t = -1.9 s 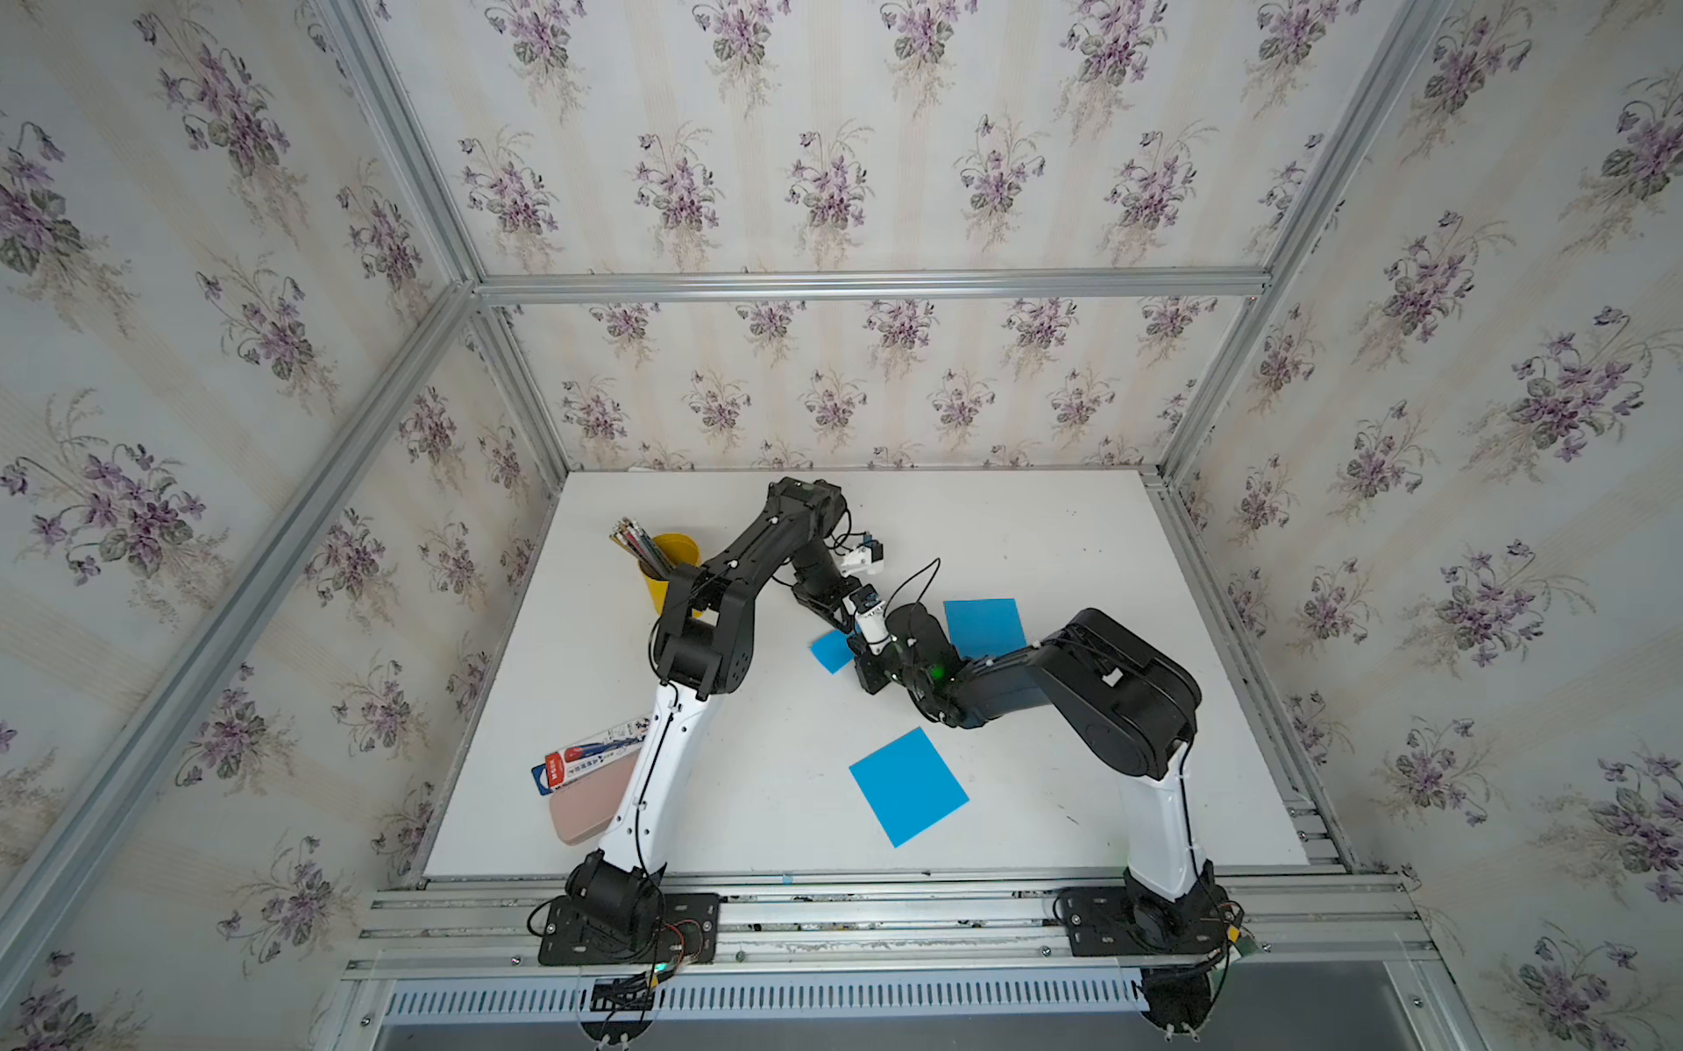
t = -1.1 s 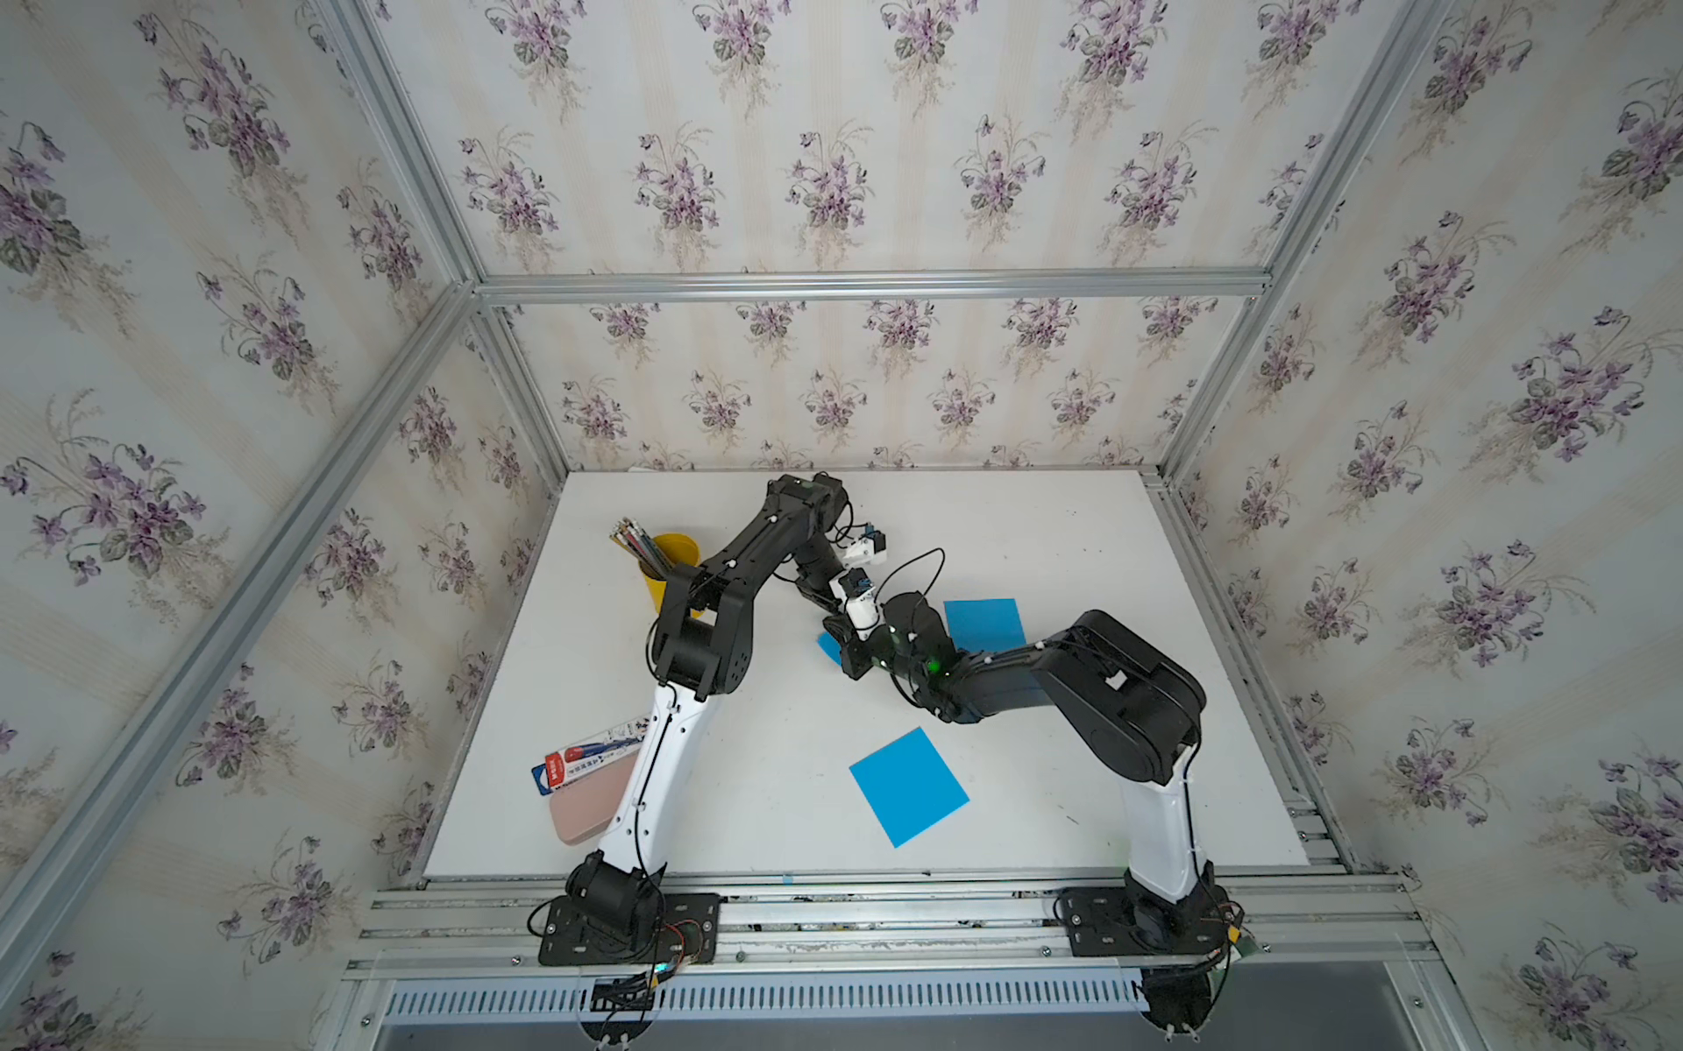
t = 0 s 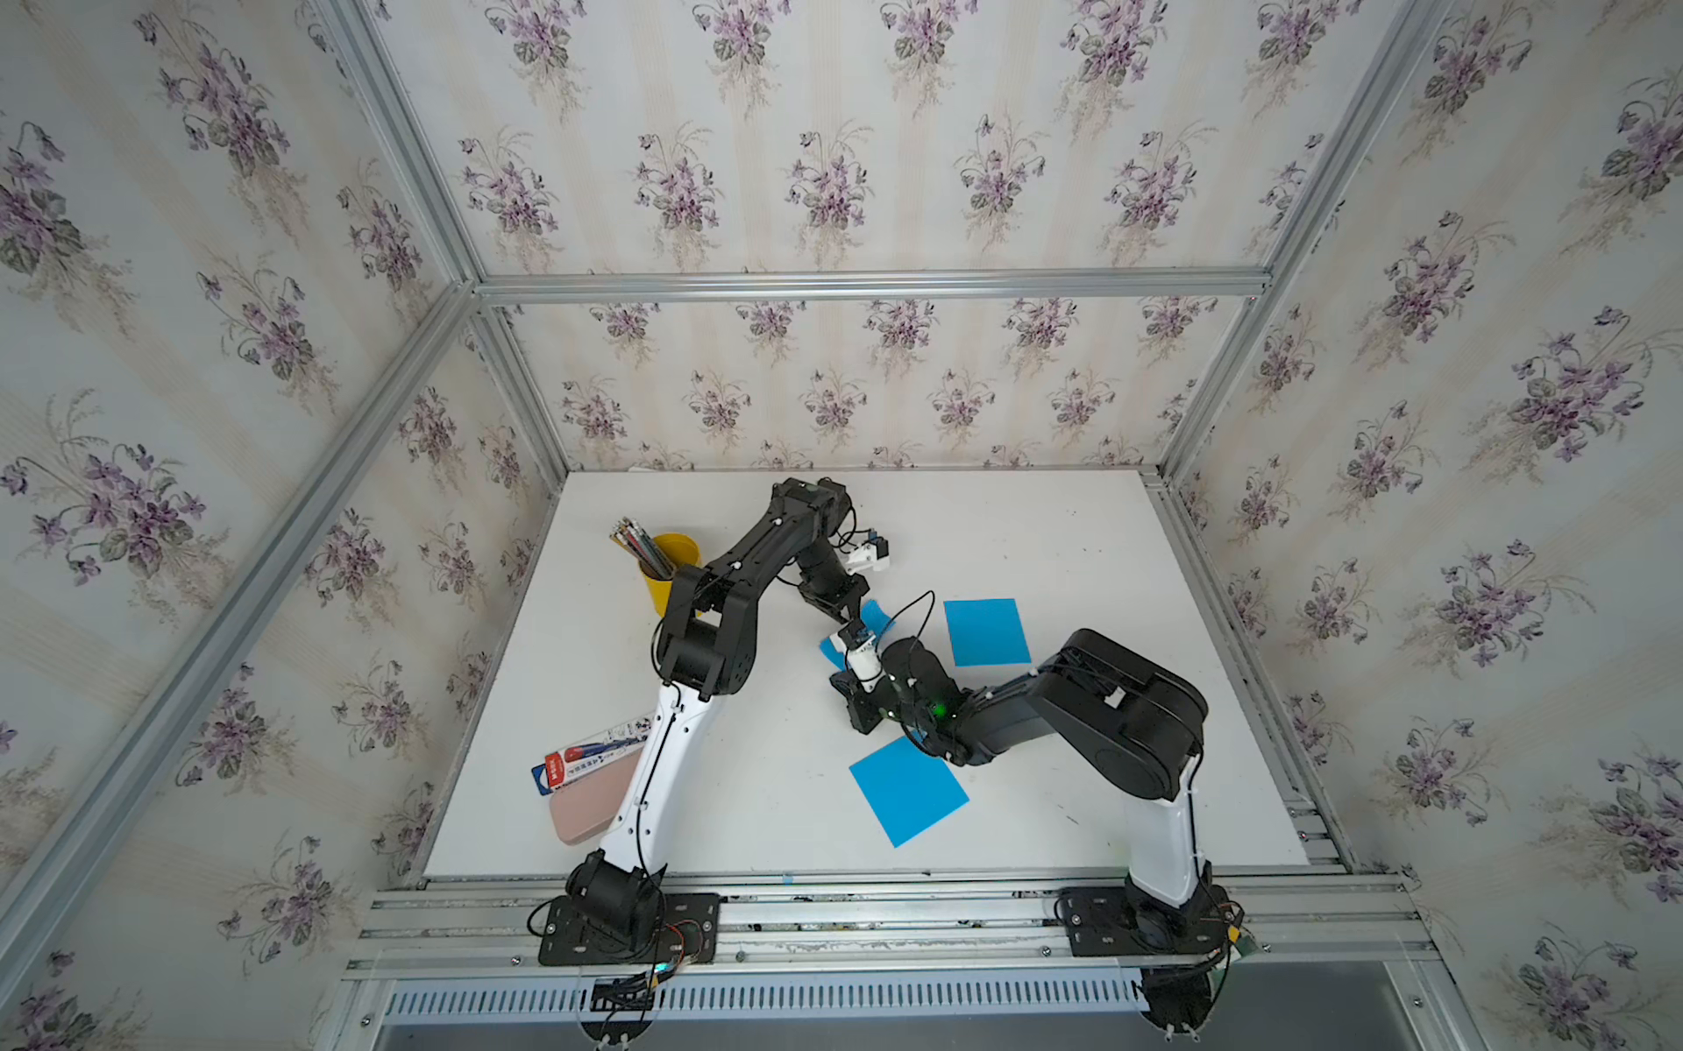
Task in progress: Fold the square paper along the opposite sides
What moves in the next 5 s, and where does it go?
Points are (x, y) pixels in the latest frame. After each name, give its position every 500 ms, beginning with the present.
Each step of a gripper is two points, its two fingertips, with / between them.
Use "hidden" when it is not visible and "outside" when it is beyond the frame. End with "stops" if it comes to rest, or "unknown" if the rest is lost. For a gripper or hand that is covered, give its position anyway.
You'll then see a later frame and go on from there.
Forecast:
folded blue paper: (855, 636) (876, 644) (878, 646) stops
robot's right gripper: (832, 679)/(833, 678) (918, 618)/(919, 618) (899, 632)/(900, 632) (908, 627)/(909, 627) (912, 626)/(914, 626) (919, 625)/(920, 625) (934, 618)/(936, 617) (918, 611)/(920, 611) (918, 618)/(919, 618) (927, 617)/(928, 617) (892, 634)/(893, 634)

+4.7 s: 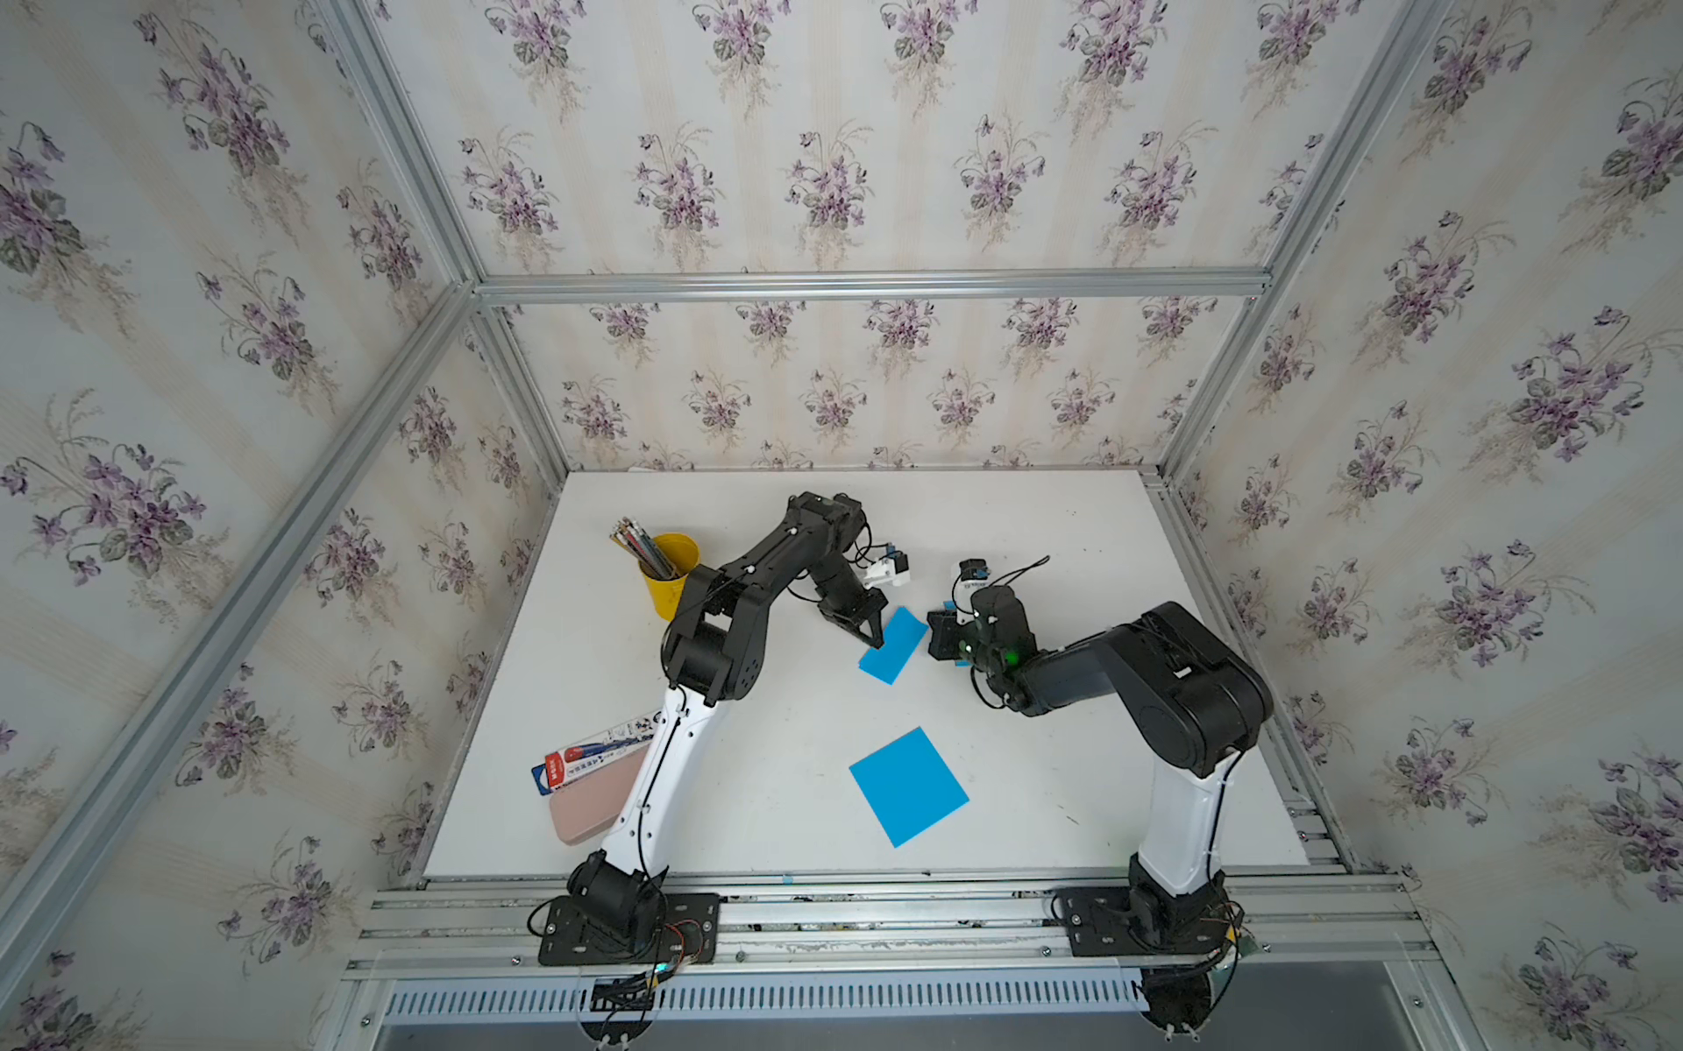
folded blue paper: (891, 644) (889, 646) (889, 646) (889, 646) (886, 646) (881, 646) (881, 646) (881, 646) (881, 646) (881, 646) (873, 604)
robot's right gripper: (929, 615)/(930, 615) (889, 638)/(891, 638) (893, 646)/(894, 646) (907, 662)/(909, 661) (871, 652)/(872, 651) (881, 680)/(882, 679) (872, 673)/(873, 672) (901, 634)/(902, 633) (905, 620)/(906, 620) (909, 622)/(911, 622) (929, 596)/(931, 596)

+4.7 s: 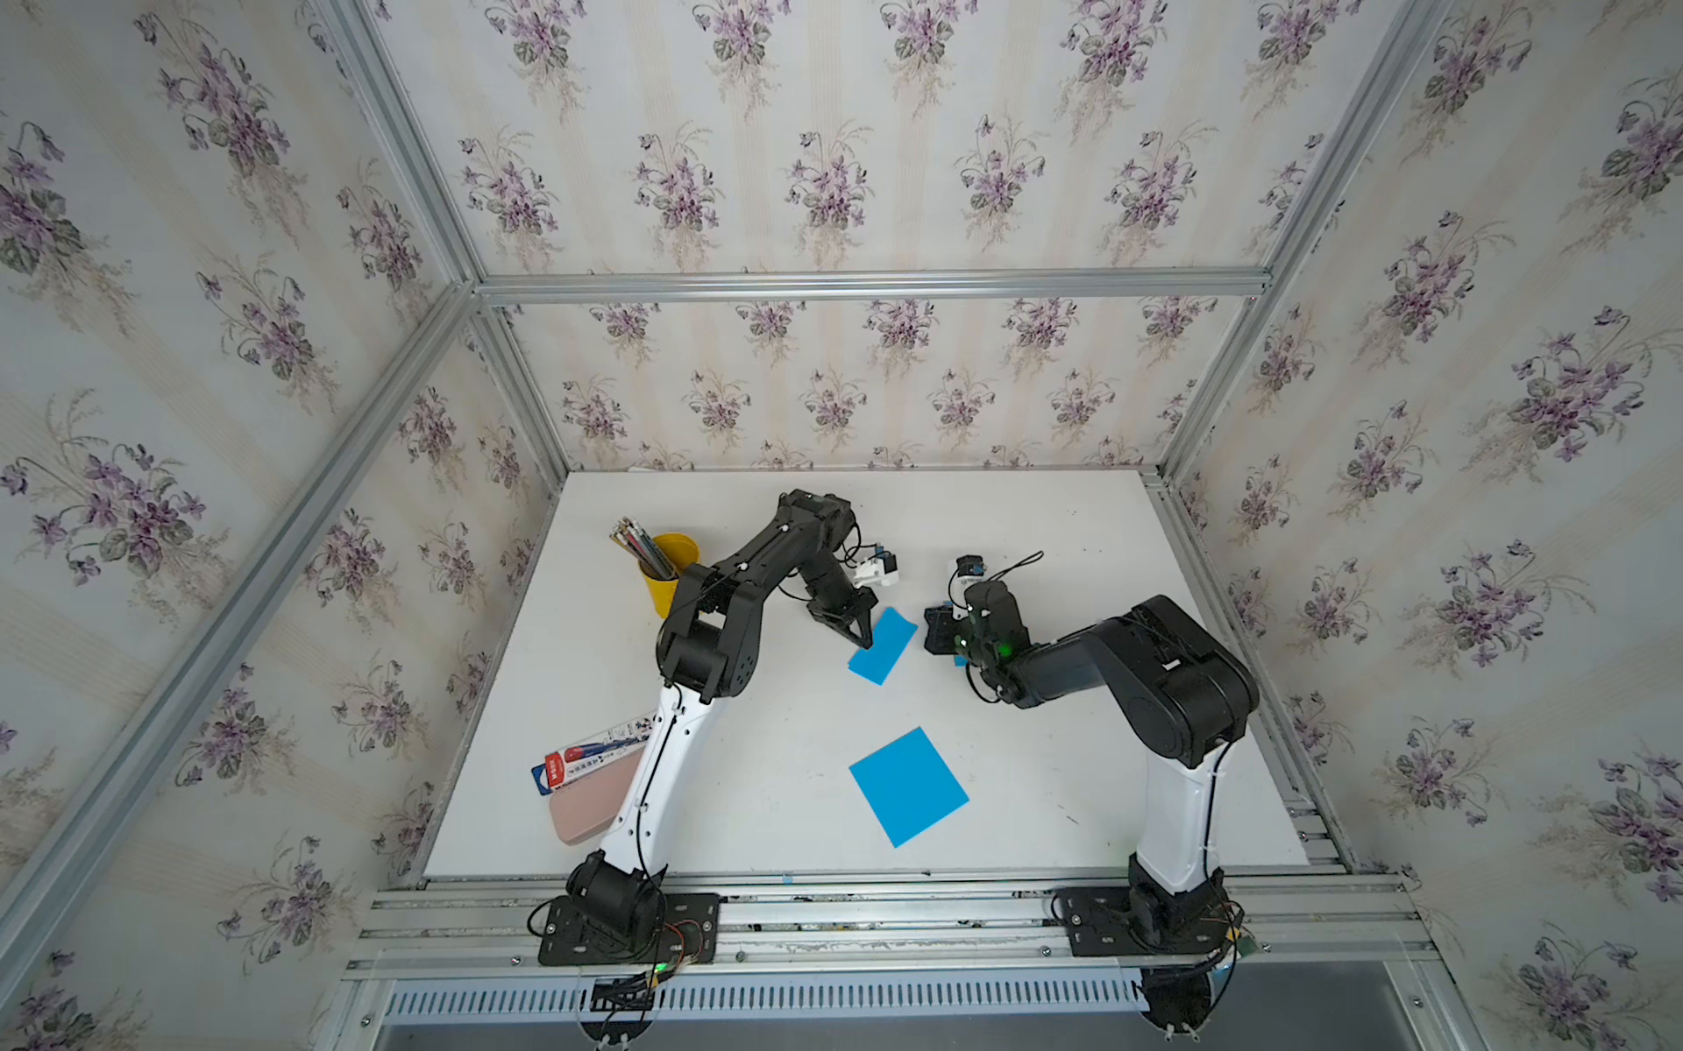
folded blue paper: (881, 646) (867, 576) (862, 546) (866, 557) (865, 561) (863, 562) (863, 562) (863, 562) hidden hidden (863, 562)
blue square paper: (986, 631) (986, 631) (986, 631) (986, 631) (986, 631) (986, 631) (985, 631) (984, 633) (936, 646) (927, 648) (923, 597)
robot's left gripper: (867, 646)/(867, 646) (853, 574)/(853, 574) (851, 547)/(854, 547) (846, 563)/(867, 563) (832, 557)/(862, 563) (839, 529)/(873, 535) (846, 551)/(892, 558) (901, 594)/(946, 593) (900, 638)/(942, 632) (906, 645)/(931, 641) (908, 609)/(917, 607)
robot's right gripper: (925, 615)/(926, 615) (927, 562)/(928, 562) (932, 581)/(934, 581) (931, 581)/(932, 581) (931, 579)/(932, 579) (933, 577)/(935, 577) (995, 607)/(1022, 613) (991, 616)/(1020, 623) (949, 633)/(971, 641) (937, 638)/(956, 646) (946, 597)/(964, 604)

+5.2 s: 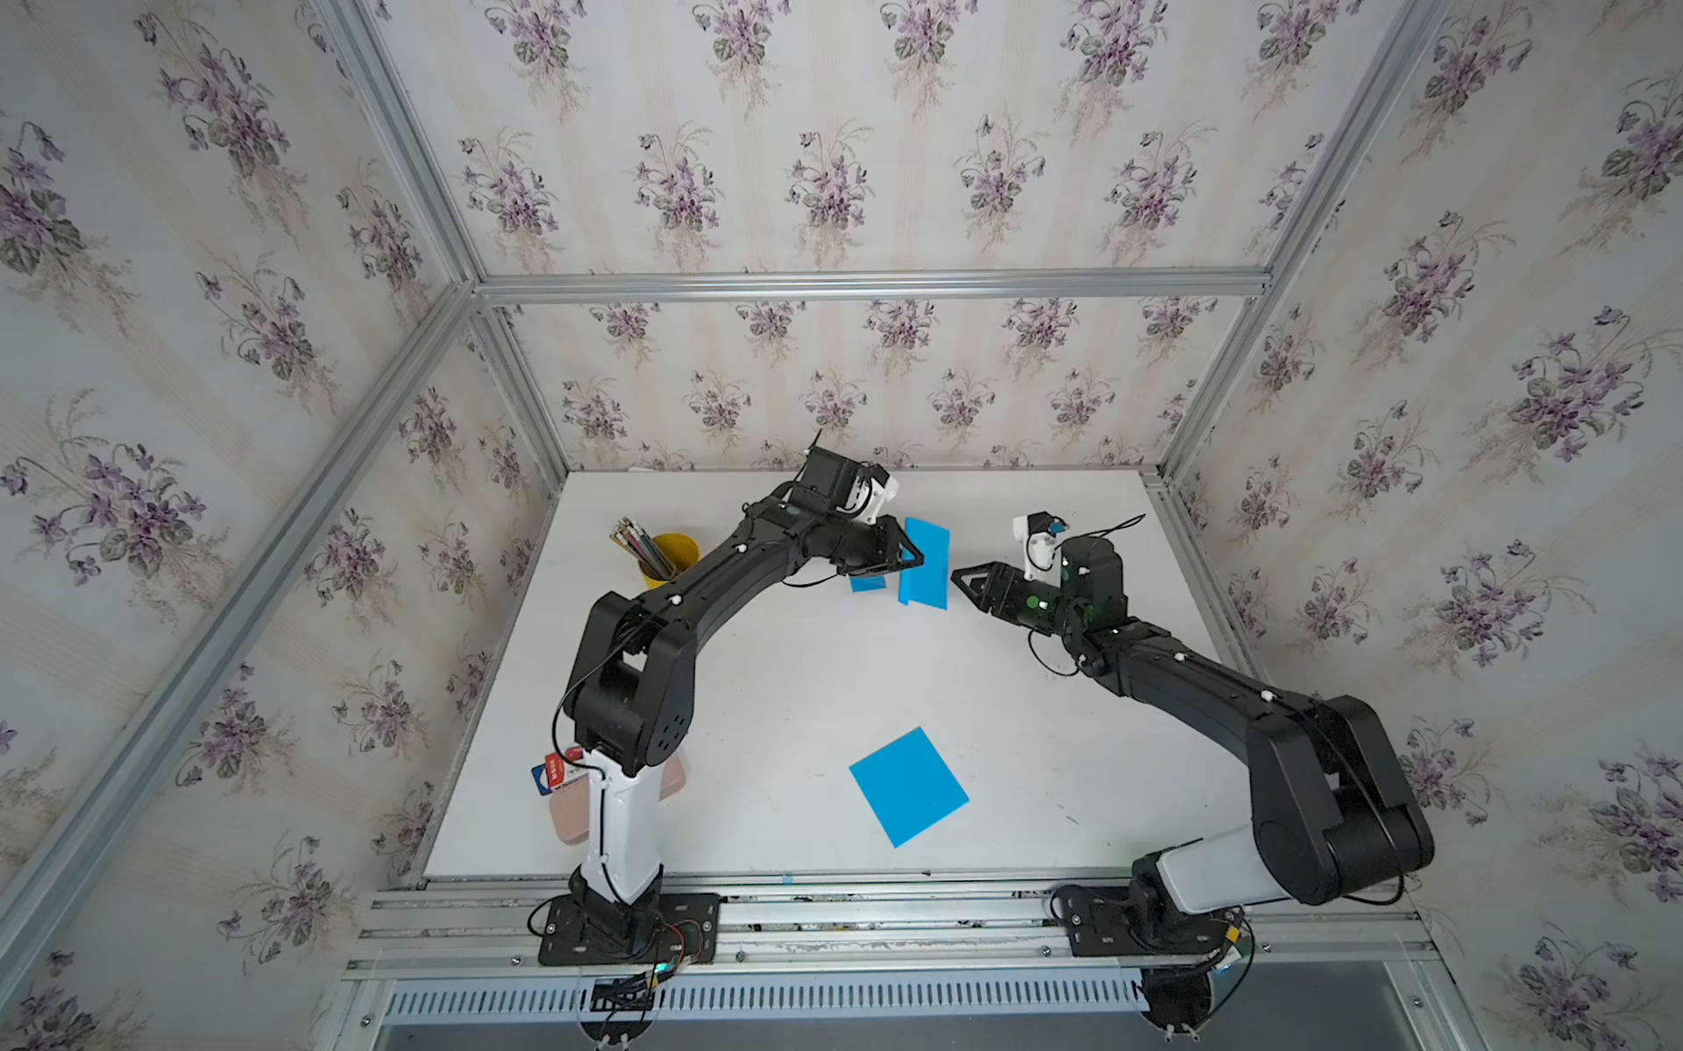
blue square paper: (923, 562) (941, 533) (935, 531) (930, 529) (925, 521) (918, 515) (923, 510) (910, 504) (941, 539) (907, 547) (909, 553)
robot's left gripper: (911, 561)/(921, 559) (924, 534)/(933, 529) (921, 540)/(931, 535) (906, 537)/(925, 529) (880, 524)/(893, 510) (888, 509)/(892, 502) (889, 517)/(890, 516) (899, 506)/(900, 506) (906, 534)/(906, 534) stops
robot's right gripper: (952, 575)/(970, 582) (942, 541)/(948, 549) (943, 532)/(948, 540) (947, 528)/(947, 528) (945, 509)/(945, 510) (948, 506)/(948, 507) (953, 503)/(953, 503) (977, 511)/(985, 516) (950, 520)/(954, 525) (926, 535)/(927, 535) (908, 554)/(909, 542)

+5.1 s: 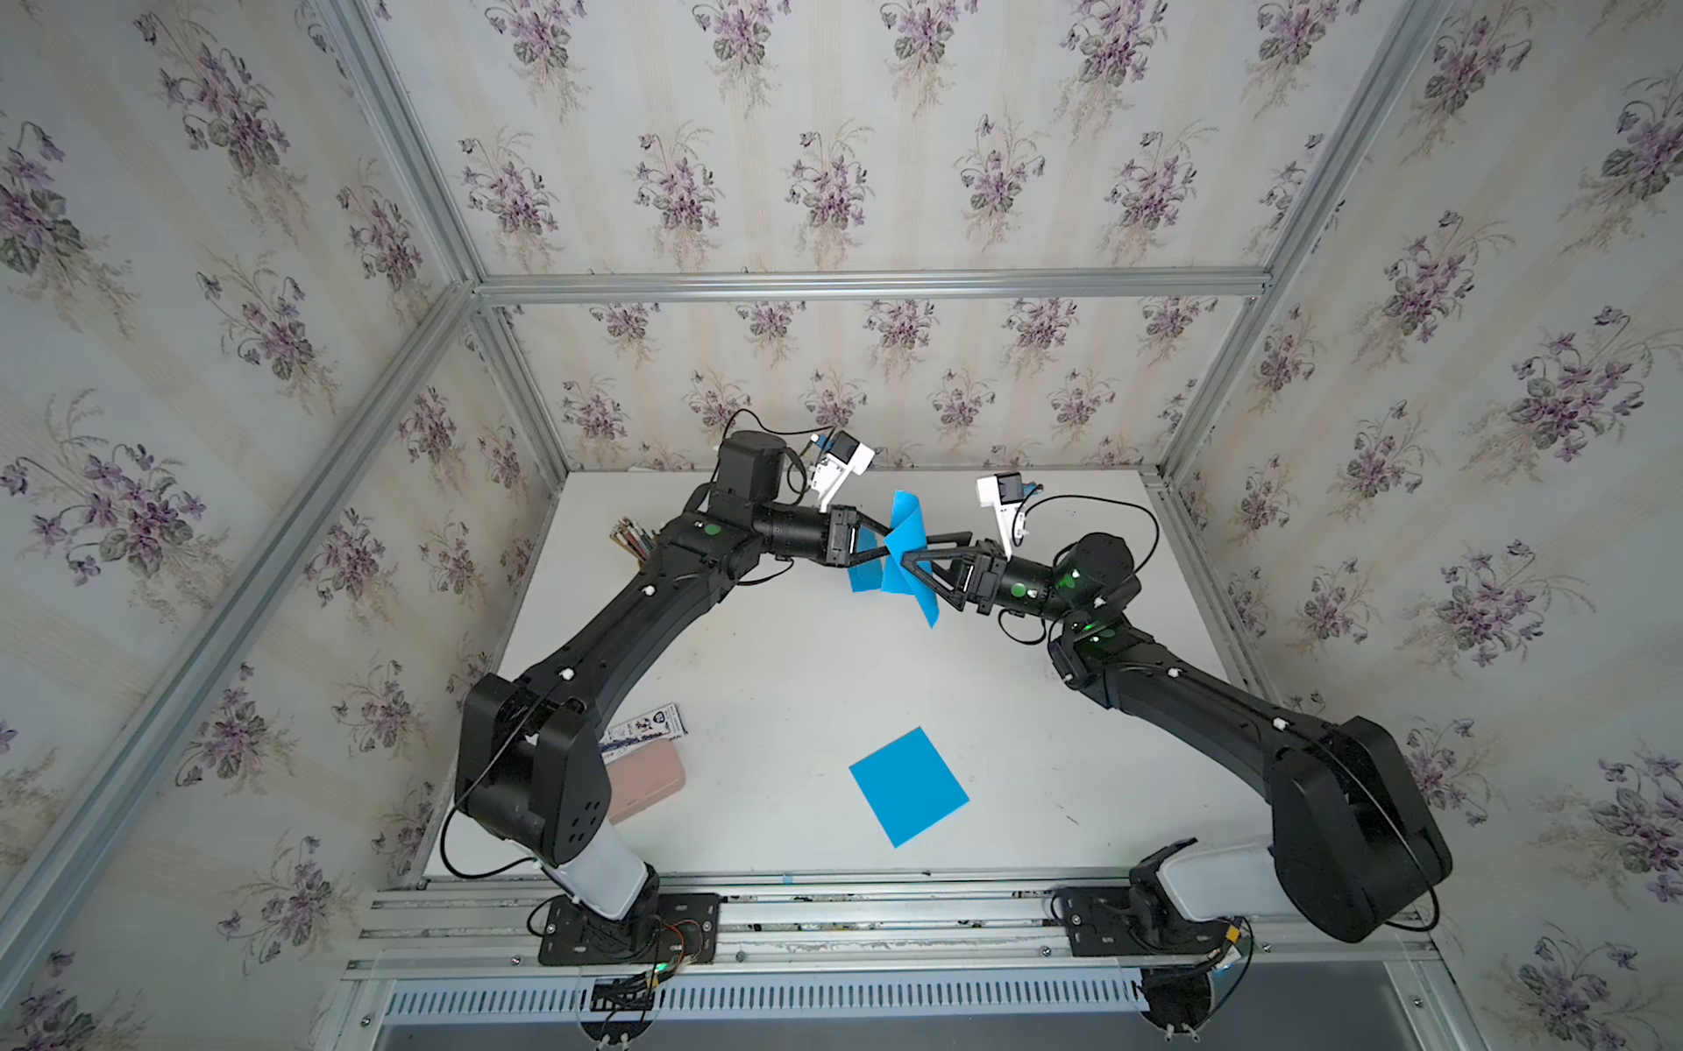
blue square paper: (910, 554) (926, 560) (921, 543) (916, 527) (908, 522) (897, 531) (886, 533) stops
robot's left gripper: (902, 543)/(902, 543) (902, 557)/(902, 557) (877, 549)/(877, 549) (881, 525)/(881, 525) (873, 515)/(873, 516) (871, 524)/(871, 524) (873, 535)/(873, 535) (873, 531)/(873, 531) (868, 538)/(872, 543) stops
robot's right gripper: (903, 559)/(904, 545) (895, 542)/(896, 528) (956, 505)/(963, 502) (923, 530)/(931, 532) (936, 534)/(935, 529) (930, 530)/(924, 523) (895, 525)/(889, 518) (879, 533)/(876, 529) (882, 530)/(879, 527) (881, 522)/(878, 519) (877, 517)/(876, 514)

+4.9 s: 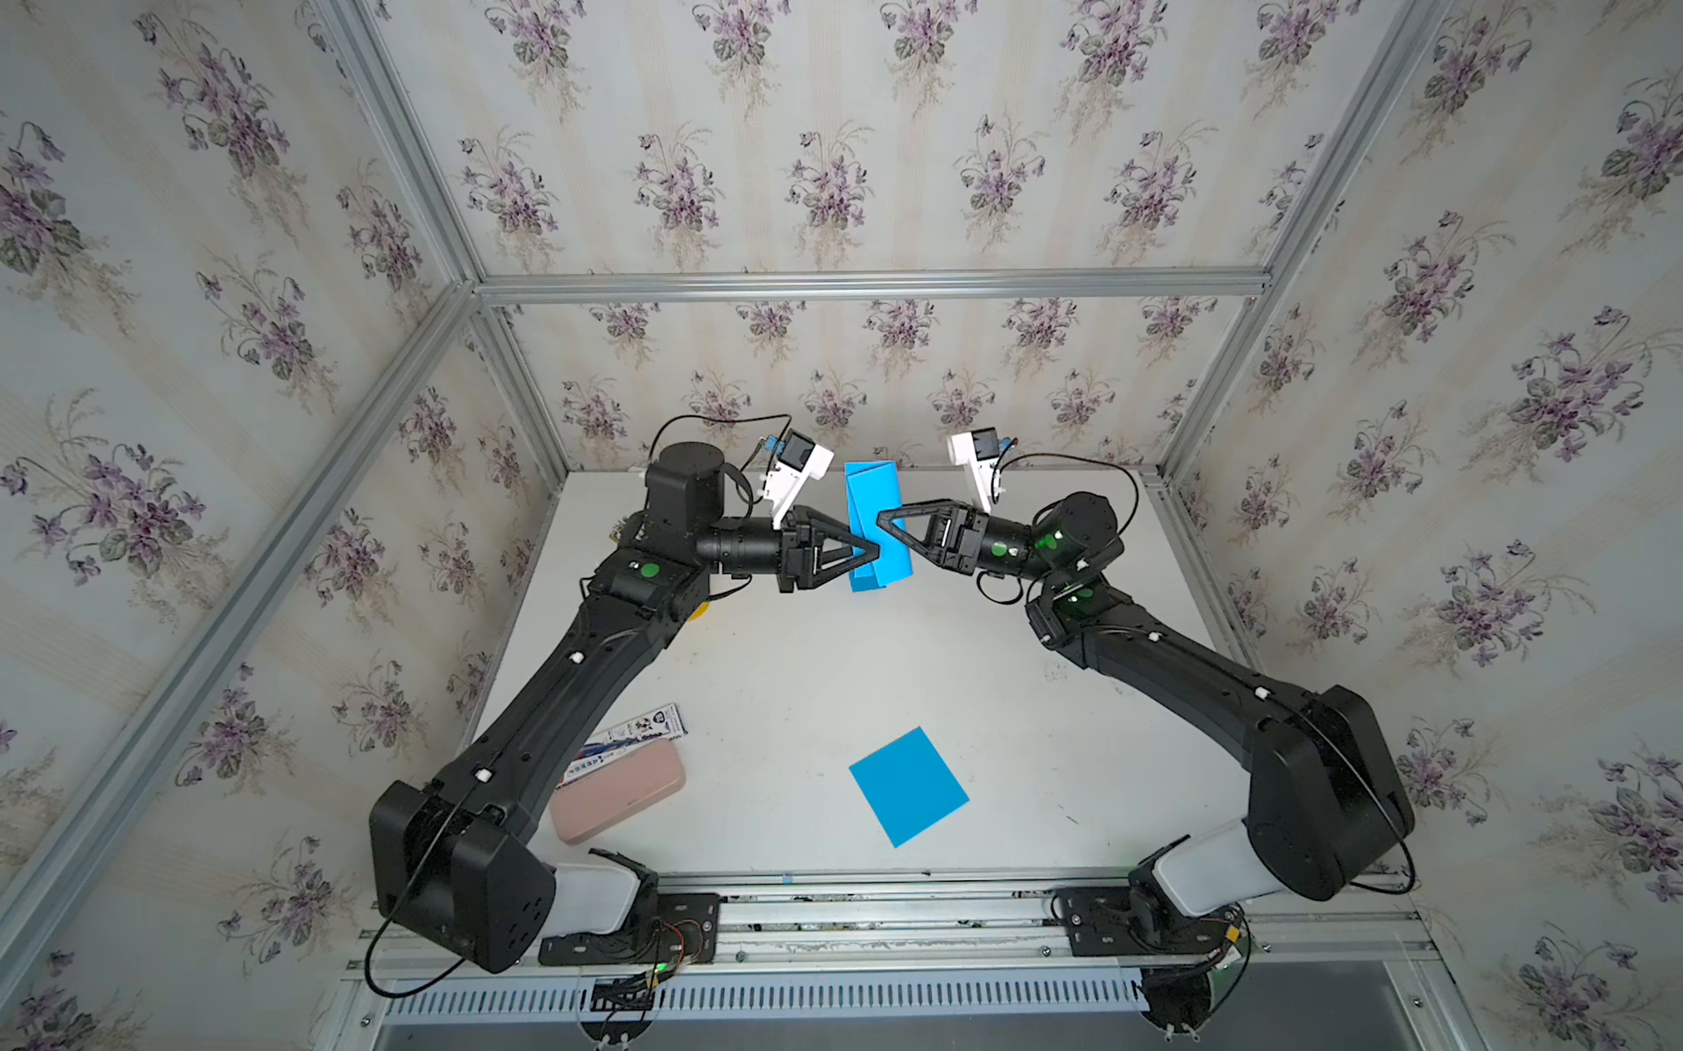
blue square paper: (878, 523) (880, 523) (875, 527) (877, 537) (883, 551) (895, 575) (897, 576) (897, 578) (899, 577) (899, 566) (902, 560)
robot's left gripper: (870, 542)/(876, 551) (877, 541)/(884, 550) (882, 541)/(889, 550) (885, 549)/(885, 549) (889, 576)/(889, 577) (897, 600)/(897, 600) (900, 597)/(900, 597) (898, 600)/(899, 600) (898, 588)/(902, 596) (895, 564)/(903, 572) (897, 558)/(906, 565)
robot's right gripper: (878, 518)/(876, 515) (877, 515)/(877, 513) (868, 520)/(868, 517) (872, 519)/(873, 515) (897, 546)/(891, 538) (897, 562)/(889, 555) (898, 575)/(890, 568) (899, 573)/(897, 571) (900, 570)/(900, 569) (901, 559)/(900, 558) (902, 553)/(901, 552)

